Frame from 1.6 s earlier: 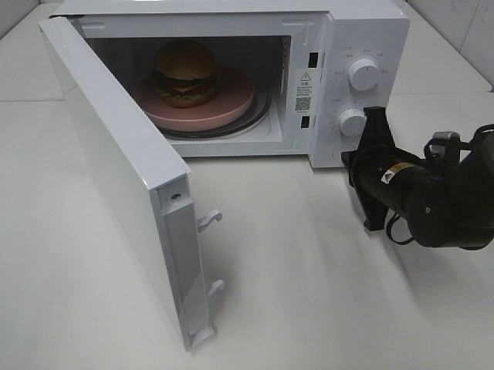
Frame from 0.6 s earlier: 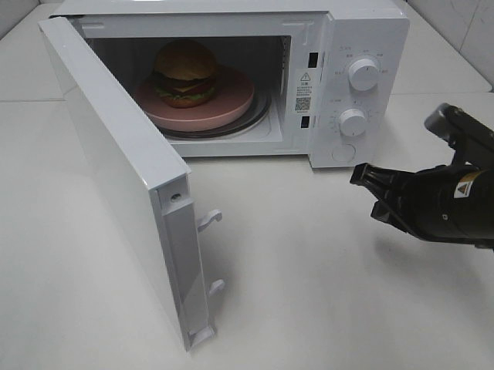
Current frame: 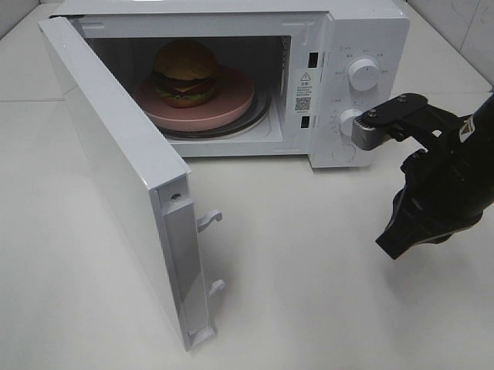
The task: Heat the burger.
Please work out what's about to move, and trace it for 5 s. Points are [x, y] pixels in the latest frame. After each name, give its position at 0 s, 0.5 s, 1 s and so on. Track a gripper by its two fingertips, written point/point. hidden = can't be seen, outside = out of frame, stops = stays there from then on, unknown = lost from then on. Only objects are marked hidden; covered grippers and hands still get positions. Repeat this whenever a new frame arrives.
right gripper: [400, 195]/[394, 203] [395, 187]/[391, 204] [378, 170]/[375, 194] [319, 124]/[317, 151] [273, 109]/[272, 139] [235, 95]/[234, 125] [216, 90]/[216, 121] [212, 84]/[212, 116] stops

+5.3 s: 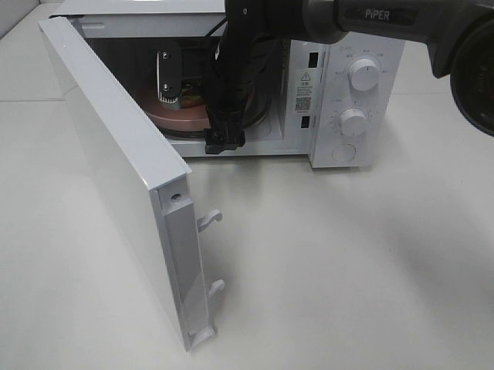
pink plate: [194, 97] [194, 97] [194, 97] [194, 97] [194, 97] [197, 102] [204, 108] [213, 113] [218, 115] [216, 111] [219, 110]
burger: [185, 74] [185, 74] [185, 74] [185, 74] [185, 74] [189, 77] [196, 81] [205, 87] [207, 89] [204, 81] [206, 80]
right gripper: [204, 85]/[208, 118] [199, 91]/[203, 122] [198, 99]/[200, 125] [197, 105]/[198, 128] [196, 110]/[197, 127] [198, 117]/[199, 128] [205, 122]/[205, 132] [216, 128]/[217, 138] [226, 132]/[227, 142] [230, 128]/[232, 139] [241, 130]/[243, 142]

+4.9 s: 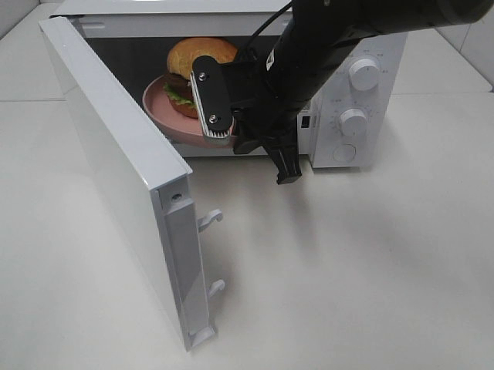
pink plate: [215, 107] [231, 119] [261, 124] [292, 128] [323, 133] [397, 129] [475, 141] hidden hidden hidden hidden
burger: [203, 79] [216, 85] [251, 87] [287, 88] [322, 90] [398, 81] [478, 101] hidden hidden hidden hidden
right gripper: [235, 126]/[236, 138] [258, 141]/[260, 153] [296, 147]/[298, 159] [334, 153]/[336, 165] [372, 160]/[374, 172] [458, 162]/[459, 175] outside outside outside outside outside

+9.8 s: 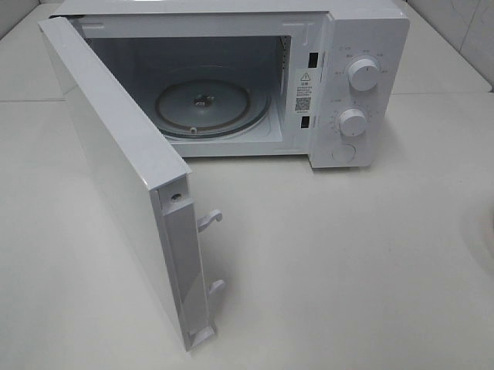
white microwave door: [128, 174] [128, 174] [128, 174] [128, 174] [128, 174] [128, 174] [128, 174] [165, 152] [186, 130] [193, 110] [194, 99]
left gripper: outside outside outside outside outside outside [66, 126]/[65, 172] [96, 123]/[99, 163] [134, 118]/[148, 157] [172, 102]/[193, 137] [202, 92]/[228, 126]

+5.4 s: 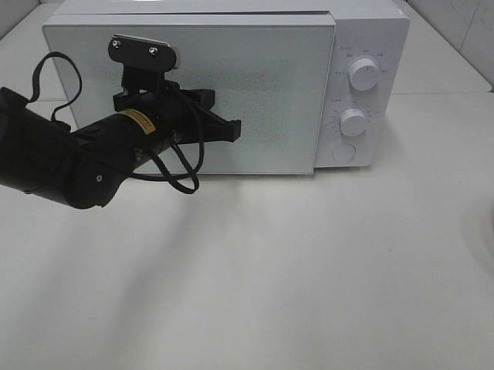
left gripper: [214, 97]/[239, 129] [244, 92]/[269, 126] [243, 70]/[272, 98] [242, 75]/[274, 111] [224, 97]/[251, 146] [188, 104]/[199, 162] [60, 99]/[72, 158] outside outside outside outside

